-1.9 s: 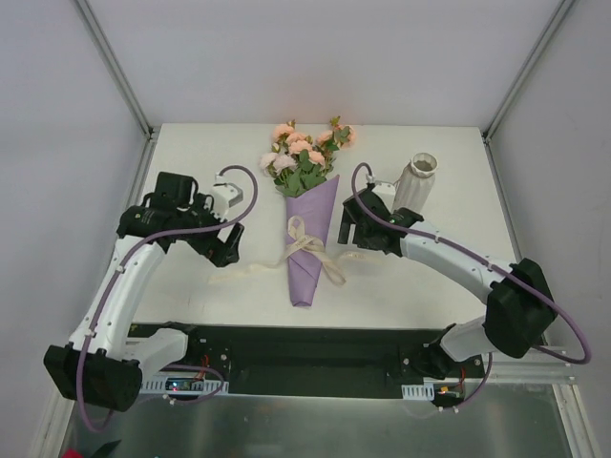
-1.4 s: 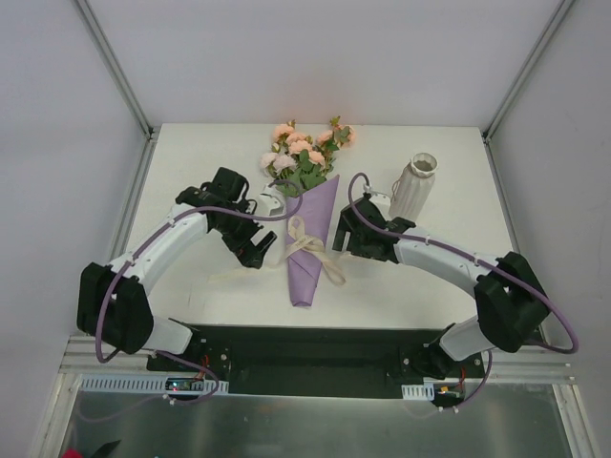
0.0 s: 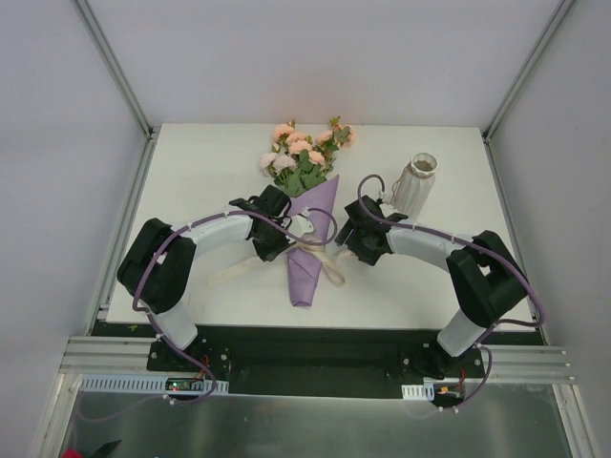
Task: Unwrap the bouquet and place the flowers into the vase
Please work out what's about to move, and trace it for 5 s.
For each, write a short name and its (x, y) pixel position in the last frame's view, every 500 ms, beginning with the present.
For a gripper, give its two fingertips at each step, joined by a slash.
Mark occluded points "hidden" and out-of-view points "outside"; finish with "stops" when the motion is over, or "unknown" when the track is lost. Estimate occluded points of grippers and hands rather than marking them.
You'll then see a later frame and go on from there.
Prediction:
cream ribbon: (302, 250) (302, 250) (302, 250) (302, 249) (302, 248) (302, 247) (304, 247) (299, 250) (294, 253) (283, 255) (288, 257)
robot's left gripper: (272, 256)/(273, 259) (272, 255)/(273, 257) (271, 255)/(272, 257) (269, 251)/(271, 254) (268, 248)/(269, 250) (268, 248)/(269, 250) (265, 249)/(266, 251) (240, 220)/(241, 221) (187, 209)/(189, 210) (143, 205)/(179, 217) (152, 199)/(190, 209)
robot's right gripper: (340, 244)/(359, 258) (336, 247)/(354, 261) (331, 251)/(346, 263) (337, 256)/(337, 256) (338, 250)/(348, 258) (333, 254)/(338, 257) (342, 254)/(342, 254) (387, 246)/(387, 246) (446, 240)/(446, 240) (460, 231)/(477, 250) (363, 233)/(399, 234)

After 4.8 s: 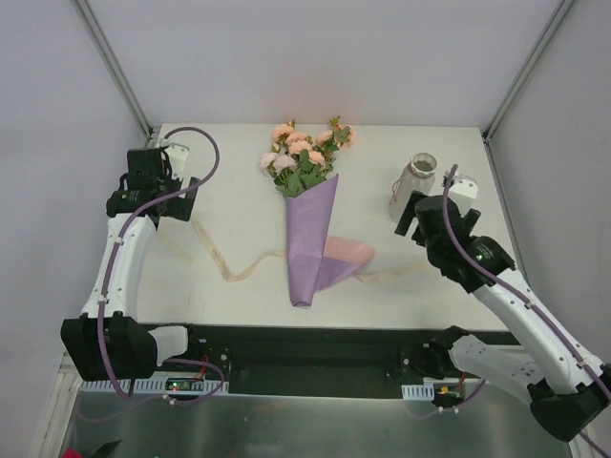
cream ribbon: (275, 256) (315, 260) stops
purple and pink wrapping paper: (317, 242) (317, 242) (317, 242) (317, 242) (317, 241) (316, 237) (313, 231) (319, 233) (333, 241) (346, 248) (347, 248)
robot's left gripper: (144, 197)/(182, 209) (165, 218)/(200, 228) (169, 224)/(203, 234) stops
robot's right gripper: (408, 219)/(444, 230) (307, 273)/(337, 255) (298, 308)/(309, 274) (299, 300)/(305, 267) (300, 302)/(305, 269) (300, 289)/(304, 261) (296, 263)/(317, 241) (307, 276)/(332, 253) (299, 249)/(330, 231) (353, 266)/(385, 269) (355, 242)/(380, 251)

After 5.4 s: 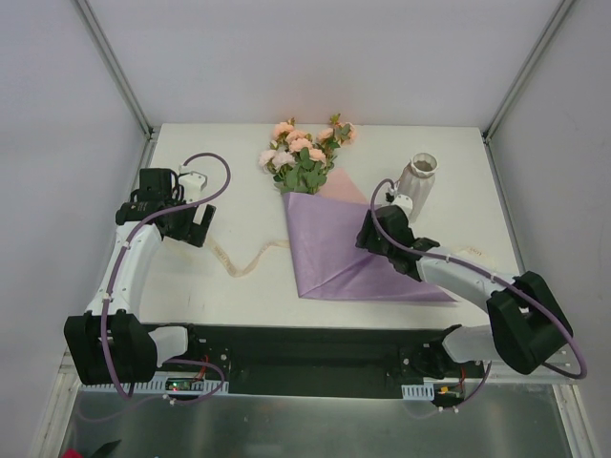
purple and pink wrapping paper: (347, 248) (347, 248) (336, 244) (322, 250) (320, 252) (320, 252) (320, 252) (320, 252) (320, 251) (320, 251) (324, 258)
robot's left gripper: (170, 225)/(203, 238) (165, 212)/(200, 224) (136, 204)/(178, 211) (111, 204)/(158, 211) (162, 195)/(199, 212) (253, 205)/(271, 221) (273, 212)/(287, 227) (277, 218)/(282, 223) (278, 222)/(278, 222) (282, 230)/(282, 232) (260, 282)/(259, 284)
robot's right gripper: (359, 236)/(376, 241) (350, 220)/(350, 220) (252, 218)/(252, 218) (190, 234)/(214, 225) (278, 197)/(307, 194) (324, 226)/(353, 220) (341, 226)/(367, 225) (342, 223)/(362, 223) (343, 222)/(361, 223) (352, 202)/(371, 201) (346, 210)/(362, 209)

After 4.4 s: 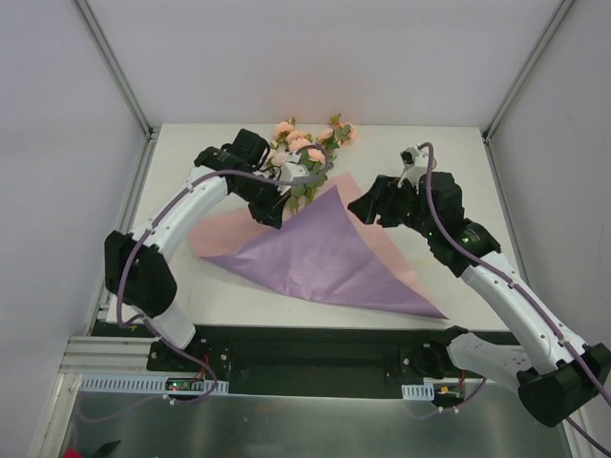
purple and pink wrapping paper: (320, 250) (325, 256) (323, 271) (308, 293) stops
peach rose stem with bud: (305, 190) (305, 190) (305, 190) (305, 190) (305, 190) (308, 190) (314, 190) (321, 192) (327, 196) (326, 202) (326, 202)
pale pink rose stem: (288, 192) (288, 192) (288, 192) (288, 192) (288, 192) (289, 193) (291, 196) (293, 202) stops
robot's left gripper: (281, 225)/(282, 226) (262, 277)/(262, 279) (259, 268)/(250, 305) (230, 217)/(245, 253) (209, 241)/(232, 254) (205, 241)/(229, 255) stops
robot's right gripper: (350, 205)/(369, 205) (350, 205)/(366, 205) (312, 287)/(327, 277) (319, 254)/(338, 245) (310, 213)/(321, 209) (308, 211)/(316, 209) (318, 213)/(319, 212) (330, 215)/(330, 215) (336, 214)/(336, 214) (328, 211)/(345, 207) (322, 215)/(333, 211)

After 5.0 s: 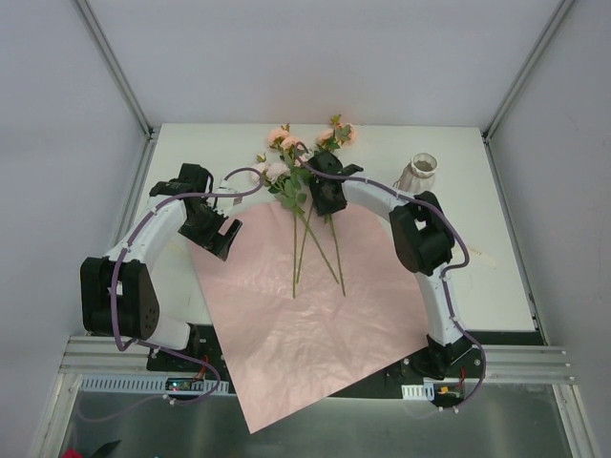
peach rose stem with bud: (326, 202) (327, 200) (344, 114) (401, 98) (457, 83) (490, 75) (449, 111) (433, 125) (437, 119) stops
robot's left gripper: (201, 242)/(225, 258) (198, 241)/(223, 257) (196, 240)/(221, 255) (194, 234)/(222, 249) (194, 225)/(223, 239) (193, 227)/(222, 241) (192, 229)/(221, 244) (191, 228)/(220, 243) (184, 224)/(216, 237) (179, 215)/(213, 228) (181, 216)/(214, 230)
robot's right gripper: (323, 214)/(332, 211) (328, 208)/(328, 208) (343, 131)/(343, 131) (417, 65)/(417, 64) (476, 72)/(476, 73) (487, 73)/(487, 73) (459, 96)/(465, 96) (421, 105)/(468, 102) (308, 161)/(340, 140) (301, 215)/(310, 208) (297, 218)/(308, 209)

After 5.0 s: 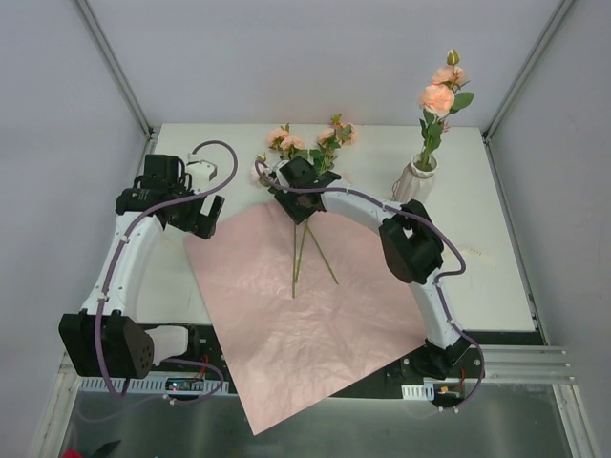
pale pink rose stem: (293, 204) (293, 204) (288, 202) (288, 161) (361, 81) (404, 63) (437, 64) (459, 75) (423, 137) (420, 134) (418, 132)
robot's right gripper: (297, 218)/(308, 209) (297, 217)/(307, 209) (300, 214)/(300, 214) (299, 180)/(299, 179) (343, 111)/(343, 111) (459, 55)/(460, 55) (460, 75)/(460, 75) (453, 88)/(457, 89) (456, 118)/(478, 119) (331, 155)/(358, 144) (284, 206)/(303, 196)

